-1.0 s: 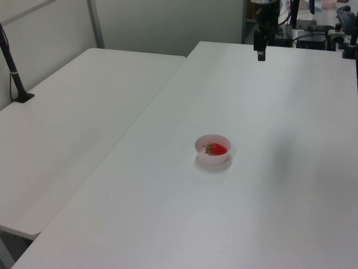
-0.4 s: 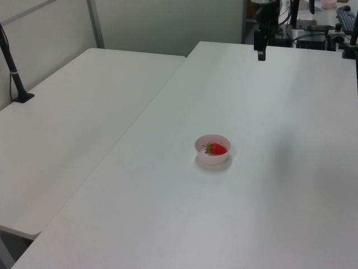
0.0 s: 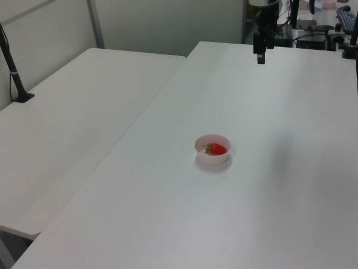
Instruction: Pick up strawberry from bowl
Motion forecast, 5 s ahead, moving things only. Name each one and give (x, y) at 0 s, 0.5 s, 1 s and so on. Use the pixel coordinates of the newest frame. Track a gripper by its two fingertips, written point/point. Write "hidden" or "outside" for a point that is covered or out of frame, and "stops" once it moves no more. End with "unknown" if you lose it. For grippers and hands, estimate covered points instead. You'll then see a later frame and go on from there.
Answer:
gripper: (270, 49)/(261, 63) (255, 66)/(249, 80) (233, 98)/(233, 113) (223, 121)/(223, 136) (221, 136)/(220, 150) (218, 139)/(216, 153) (217, 139)/(215, 152) (214, 136)/(212, 149) (215, 138)/(211, 151) (216, 143)/(212, 155) (217, 147)/(214, 159)

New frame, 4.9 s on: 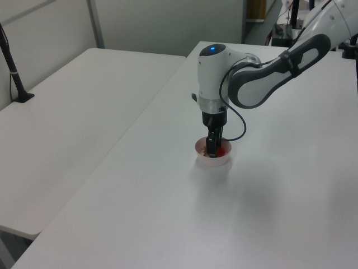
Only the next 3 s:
red strawberry: (214, 151) (213, 151) (211, 141) (215, 124) (225, 111) (229, 111) (235, 113)
gripper: (217, 146)/(213, 159) (216, 150)/(214, 157) (212, 138)/(210, 146) (218, 122)/(216, 129) (228, 108)/(226, 114) (232, 108)/(229, 115) (231, 94)/(226, 108)

